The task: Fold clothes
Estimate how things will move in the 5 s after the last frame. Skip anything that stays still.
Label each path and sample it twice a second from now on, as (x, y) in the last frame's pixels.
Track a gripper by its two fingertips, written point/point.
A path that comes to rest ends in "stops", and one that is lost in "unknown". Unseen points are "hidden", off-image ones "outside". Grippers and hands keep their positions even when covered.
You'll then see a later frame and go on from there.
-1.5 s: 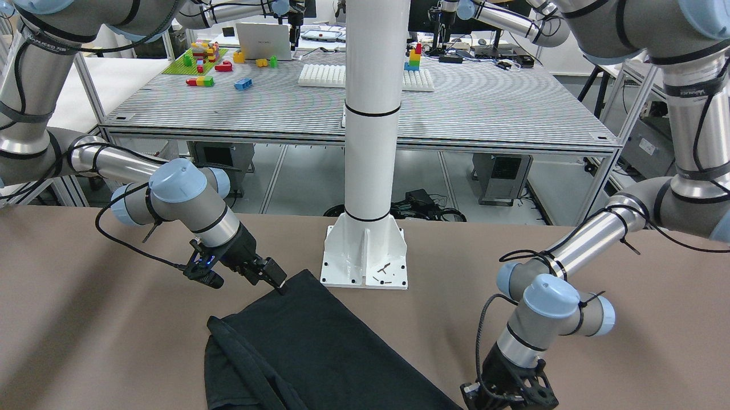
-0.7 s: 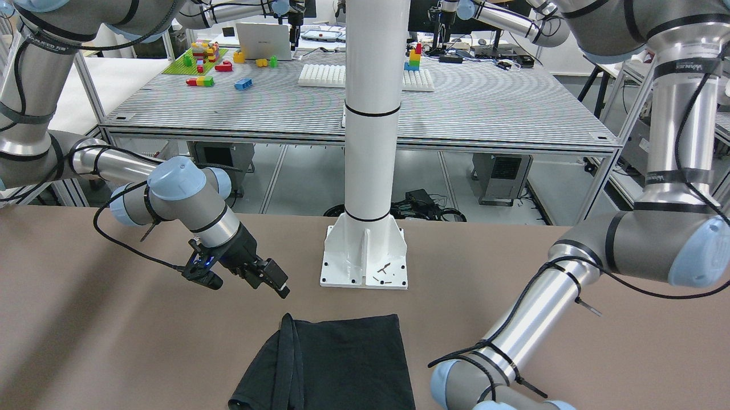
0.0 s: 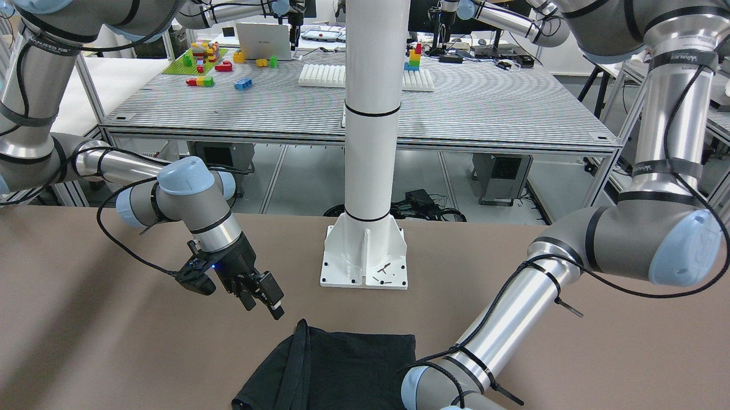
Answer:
left gripper: (250, 310)/(277, 319) (271, 320)/(296, 324) (291, 329)/(314, 328) (296, 331)/(318, 330) (291, 328)/(307, 327) (285, 325)/(295, 323) (279, 321)/(283, 320) (267, 327)/(288, 325) (264, 342)/(288, 340) (263, 358)/(287, 356) (261, 374)/(286, 371)

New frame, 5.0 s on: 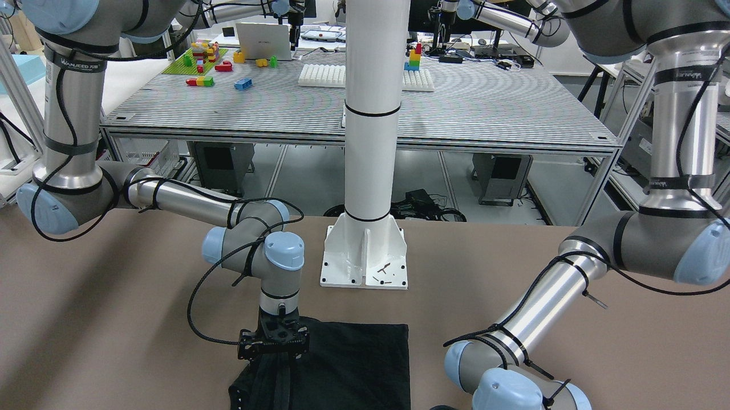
left gripper: (261, 374)/(286, 371) (258, 385)/(284, 383) (254, 396)/(281, 396) (250, 408)/(279, 408) outside outside outside outside outside outside outside

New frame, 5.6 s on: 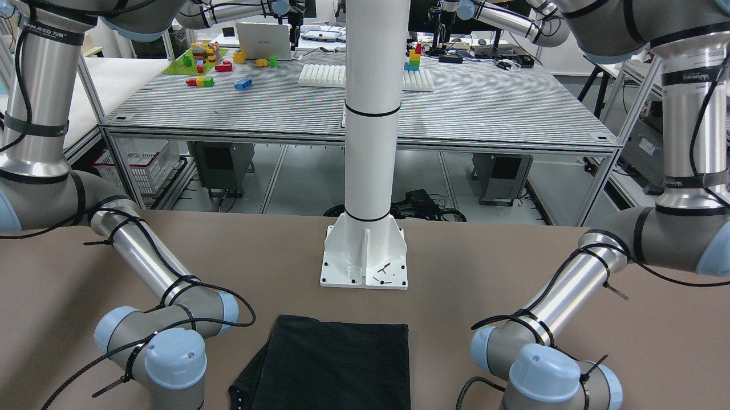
left gripper: outside outside (277, 343)/(293, 356) (278, 336)/(292, 348) (279, 329)/(290, 339) (280, 326)/(289, 334) stops

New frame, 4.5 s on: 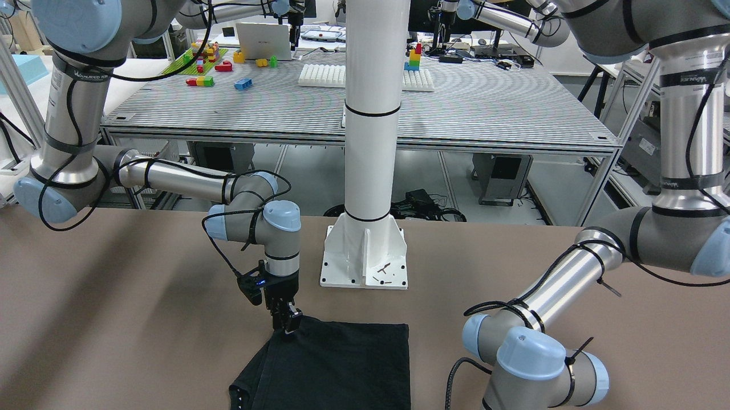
black garment: (330, 368) (329, 367) (329, 366) (329, 366) (328, 366) (328, 366) (328, 366) (328, 366) (324, 369) (313, 377) (302, 386)
left gripper: (282, 328)/(289, 335) (283, 326)/(289, 331) (284, 324)/(289, 327) (285, 321)/(289, 324) (284, 321)/(288, 323) (283, 320)/(287, 322) (283, 320)/(286, 322) (283, 320)/(286, 322) (278, 329)/(281, 331) (265, 350)/(269, 353) (252, 372)/(256, 374)
right gripper: outside outside outside outside outside (403, 339)/(422, 345) (401, 335)/(415, 339) (398, 328)/(407, 332) (394, 335)/(399, 337) (388, 361)/(394, 364) (382, 388)/(388, 390)

